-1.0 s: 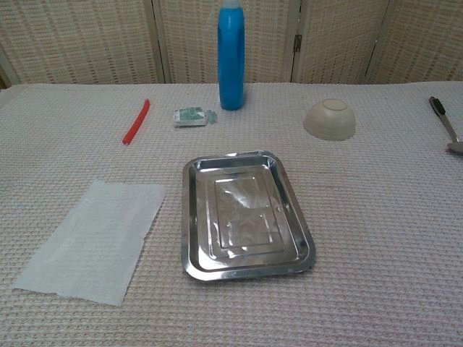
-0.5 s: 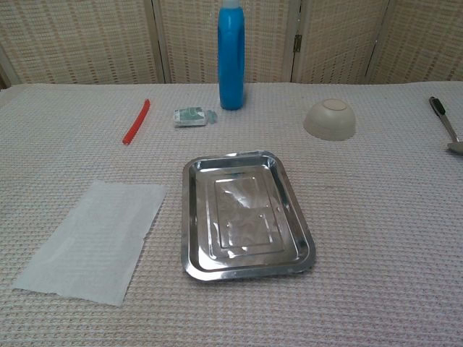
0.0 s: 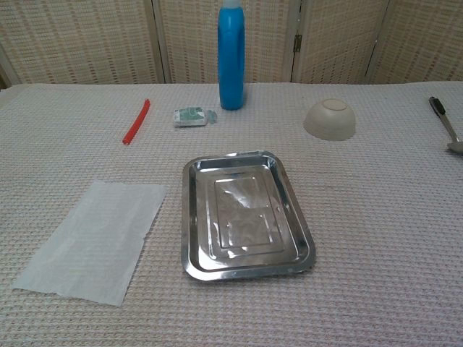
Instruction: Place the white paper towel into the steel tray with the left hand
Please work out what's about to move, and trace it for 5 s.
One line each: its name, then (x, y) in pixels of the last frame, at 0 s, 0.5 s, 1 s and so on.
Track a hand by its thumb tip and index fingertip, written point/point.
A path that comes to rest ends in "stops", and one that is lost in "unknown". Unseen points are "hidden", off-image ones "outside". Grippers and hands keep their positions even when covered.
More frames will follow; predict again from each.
white paper towel: (96, 241) (96, 241) (96, 241) (96, 241) (97, 239) (98, 223) (78, 176) (94, 147) (190, 180) (232, 221) (242, 221)
left robot hand: outside (0, 278)/(13, 239) (14, 303)/(45, 265) (38, 296)/(58, 272) (45, 284)/(55, 266) (46, 258)/(50, 246) (28, 192)/(25, 189) (61, 162)/(58, 158) (160, 202)/(161, 195) (214, 247)/(217, 241) (235, 255)/(245, 231)

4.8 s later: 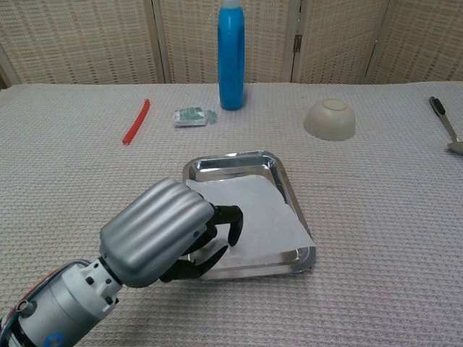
white paper towel: (244, 220) (240, 221) (234, 220) (230, 219) (230, 219) (230, 219) (231, 219) (237, 219) (244, 217) stops
left robot hand: (228, 246)/(231, 245) (245, 270)/(264, 210) (225, 268)/(260, 192) (203, 267)/(246, 183) (173, 258)/(213, 204) (159, 243)/(193, 230) (173, 244)/(206, 234) (178, 251)/(211, 241) (184, 251)/(218, 240) (185, 248)/(220, 236) (179, 236)/(221, 215)

